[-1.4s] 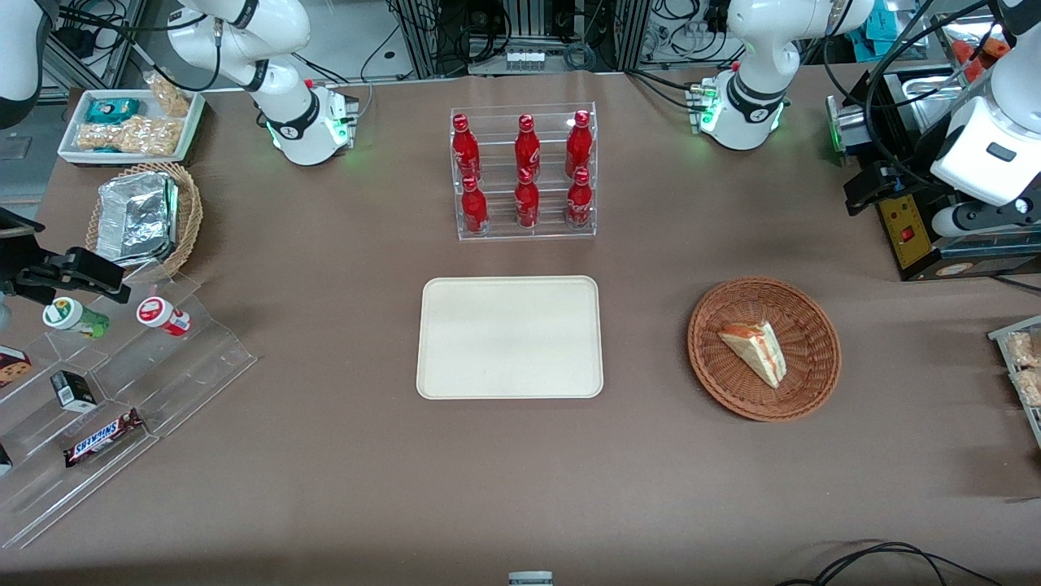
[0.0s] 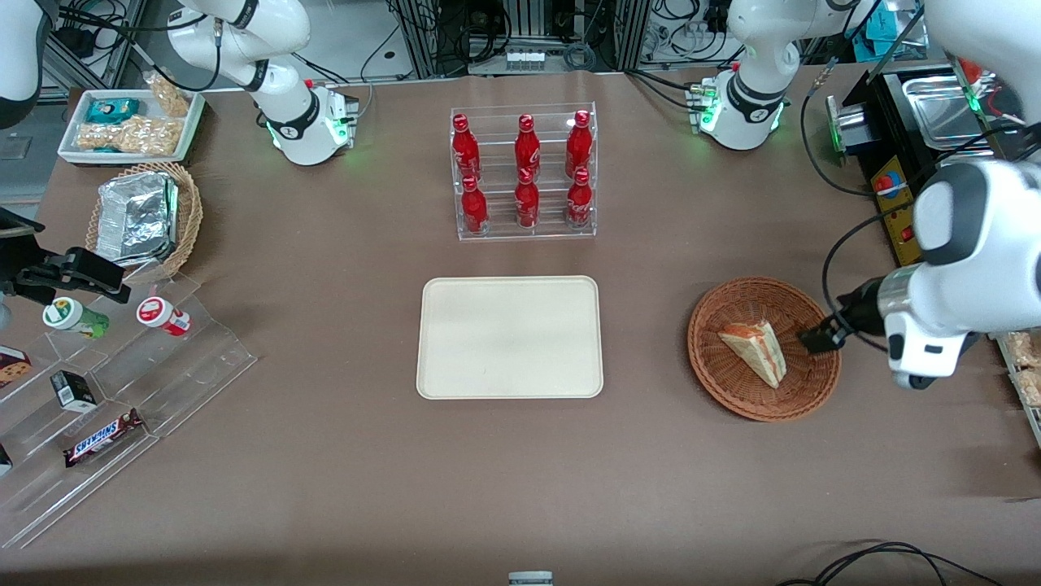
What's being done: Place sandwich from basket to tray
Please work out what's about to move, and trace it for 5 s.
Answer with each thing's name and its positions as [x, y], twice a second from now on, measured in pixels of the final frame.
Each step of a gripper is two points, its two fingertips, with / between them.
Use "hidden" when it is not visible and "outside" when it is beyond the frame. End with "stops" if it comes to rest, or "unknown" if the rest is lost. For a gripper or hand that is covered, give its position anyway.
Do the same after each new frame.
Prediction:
wedge sandwich: [755, 350] [755, 350] [755, 350] [755, 350] [759, 346] [706, 336] [637, 332] [581, 333] [524, 333] [504, 334] [504, 334]
right gripper: [802, 334]/[808, 348] [788, 337]/[788, 353] [774, 339]/[767, 359] [762, 342]/[749, 362] [766, 338]/[754, 355] [713, 329]/[699, 340] [644, 329]/[627, 334] [590, 334]/[570, 337] [535, 340]/[513, 341] [518, 345]/[493, 346] [593, 332]/[571, 336]

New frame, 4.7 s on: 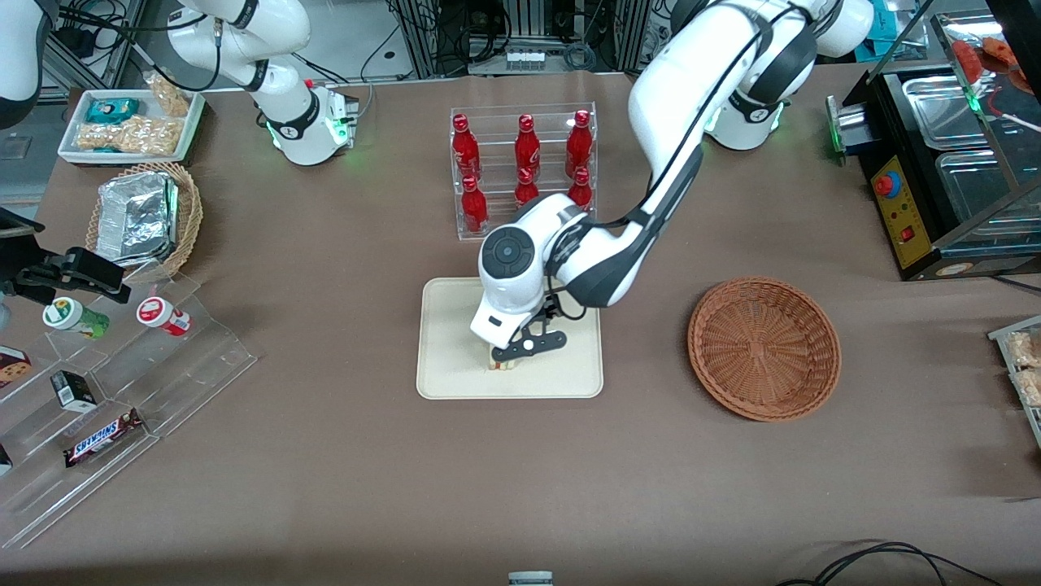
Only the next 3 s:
right gripper: [520, 347]/[493, 348] [662, 318]/[646, 325] [804, 290]/[798, 301] [865, 255]/[865, 270] [869, 217]/[872, 234] [873, 193]/[877, 213] [875, 199]/[878, 218]

